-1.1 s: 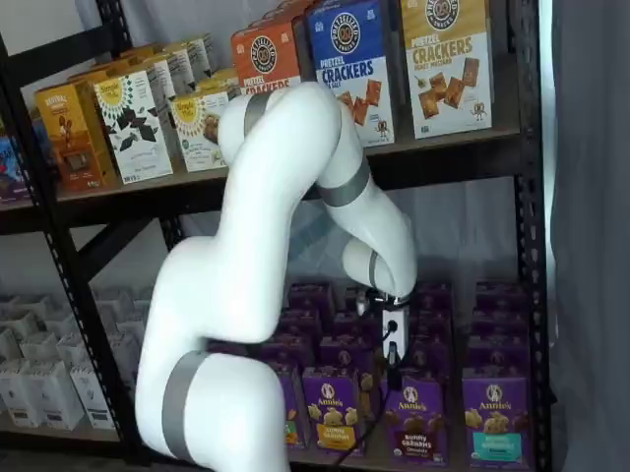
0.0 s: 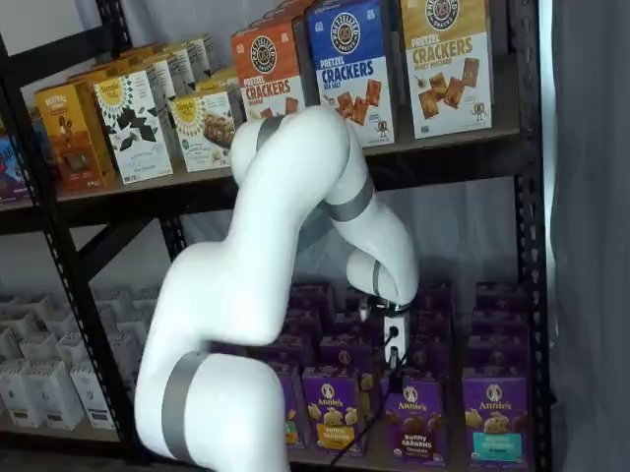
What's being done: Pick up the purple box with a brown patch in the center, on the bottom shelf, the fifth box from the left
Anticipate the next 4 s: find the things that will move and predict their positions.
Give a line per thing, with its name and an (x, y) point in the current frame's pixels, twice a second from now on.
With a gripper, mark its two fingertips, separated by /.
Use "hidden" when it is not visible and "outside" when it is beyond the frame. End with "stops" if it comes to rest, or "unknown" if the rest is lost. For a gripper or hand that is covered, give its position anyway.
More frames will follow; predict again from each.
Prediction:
gripper: (396, 387)/(400, 356) (401, 395)/(405, 364) (403, 402)/(406, 371) (404, 409)/(407, 376) (406, 406)/(408, 383) (406, 405)/(408, 388) (406, 405)/(407, 392) (405, 404)/(406, 393) (398, 402)/(399, 391)

